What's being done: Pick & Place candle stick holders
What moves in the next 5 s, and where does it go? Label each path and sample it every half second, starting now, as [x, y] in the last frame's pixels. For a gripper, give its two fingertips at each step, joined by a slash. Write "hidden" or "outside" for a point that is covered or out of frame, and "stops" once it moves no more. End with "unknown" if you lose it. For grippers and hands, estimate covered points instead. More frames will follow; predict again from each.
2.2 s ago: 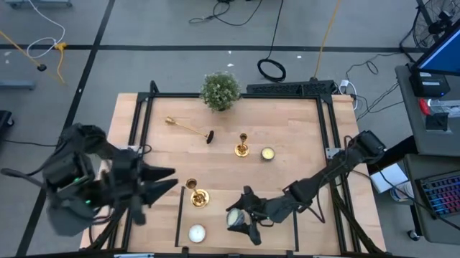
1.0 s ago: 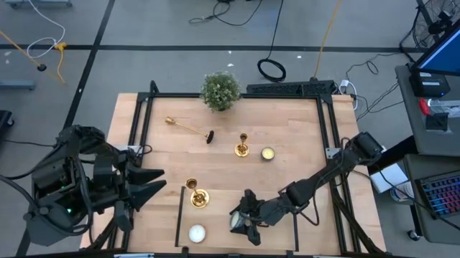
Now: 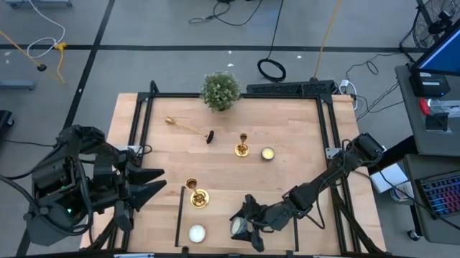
pale green candle in glass jar: [239, 226] [241, 232] [242, 233] [242, 235] [242, 240] stops
robot's left gripper: [165, 172]/[167, 182] [165, 172]/[166, 181] [165, 172]/[167, 181] [166, 175]/[168, 183] [167, 177]/[168, 185] [168, 179]/[169, 188] [169, 182]/[170, 191] stops
robot's right gripper: [231, 237]/[230, 221] [234, 244]/[231, 227] [233, 246]/[230, 230] [231, 245]/[228, 226] [231, 230]/[227, 212] [262, 249]/[262, 248] outside outside [251, 253]/[251, 253] [251, 254]/[251, 254] [248, 251]/[248, 251]

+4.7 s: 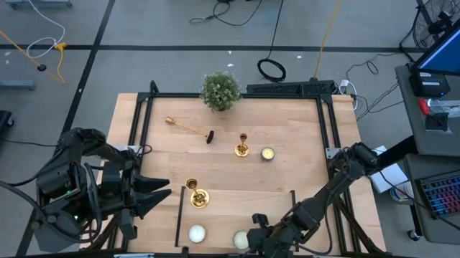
robot's left gripper: [171, 182]/[172, 191] [171, 182]/[172, 191] [171, 182]/[172, 192] [171, 183]/[172, 192] [169, 178]/[170, 188] [162, 140]/[164, 149] [161, 116]/[165, 124] [163, 116]/[167, 123] [170, 126]/[174, 134] stops
robot's right gripper: [250, 254]/[250, 254] [247, 249]/[247, 249] [246, 247]/[246, 247] [247, 248]/[247, 248] [240, 218]/[240, 218] [224, 183]/[224, 183] [222, 150]/[222, 150] [241, 113]/[241, 113] [264, 109]/[264, 109] [257, 133]/[257, 133] [255, 132]/[255, 132]

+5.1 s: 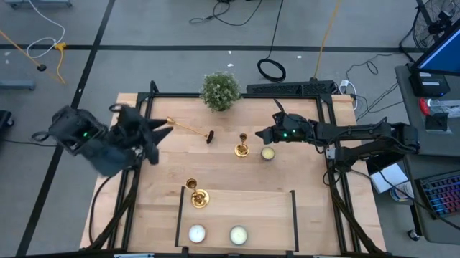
robot's left gripper: [169, 120]/[174, 127] [161, 108]/[167, 109] [155, 101]/[162, 100] [170, 115]/[177, 112] [179, 128]/[184, 124] [181, 130]/[186, 127] [182, 131]/[187, 128] [185, 134]/[191, 132] [187, 140]/[193, 138] stops
robot's right gripper: [255, 132]/[255, 132] [254, 133]/[254, 133] [252, 141]/[252, 141] [254, 146]/[254, 146] [253, 146]/[253, 146] [255, 143]/[255, 143] [254, 142]/[255, 142] [253, 147]/[254, 145] [247, 148]/[251, 139] [242, 149]/[246, 141] [239, 148]/[242, 141]

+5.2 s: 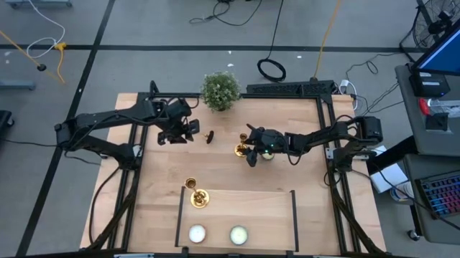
gold candlestick holder: [242, 146] [241, 149] [236, 142] [234, 142] [236, 170] [234, 191] [230, 197] [231, 196] [236, 195] stops
robot's left gripper: [187, 142]/[193, 140] [187, 142]/[193, 140] [182, 142]/[189, 141] [172, 145]/[179, 145] [157, 144]/[164, 145] [157, 142]/[164, 143] [157, 145]/[164, 146] stops
robot's right gripper: [238, 148]/[241, 141] [239, 146]/[239, 145] [236, 142]/[236, 141] [233, 139]/[233, 138] [235, 167]/[235, 166] [233, 188]/[233, 187] [226, 195]/[226, 194] [230, 192]/[230, 192] [235, 192]/[236, 191] stops

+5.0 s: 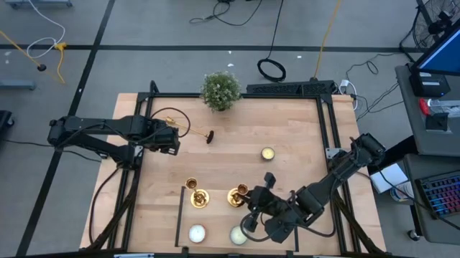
robot's right gripper: [237, 193]/[238, 192] [239, 195]/[239, 195] [240, 195]/[240, 195] [239, 196]/[239, 196] [239, 197]/[239, 197] [238, 199]/[239, 197] [237, 200]/[238, 197] [236, 203]/[240, 194] [242, 200]/[245, 192] [248, 210]/[250, 205] [252, 201]/[252, 201]

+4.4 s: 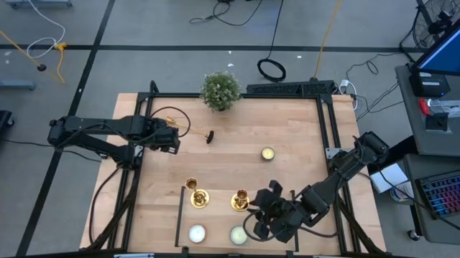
robot's right gripper: [248, 210]/[250, 204] [252, 201]/[252, 201] [249, 206]/[249, 206] [244, 206]/[244, 206] [242, 203]/[242, 203] [240, 202]/[240, 202] [240, 203]/[240, 203] [242, 214]/[242, 214] [240, 219]/[240, 219] [239, 224]/[239, 224] [240, 219]/[240, 219]

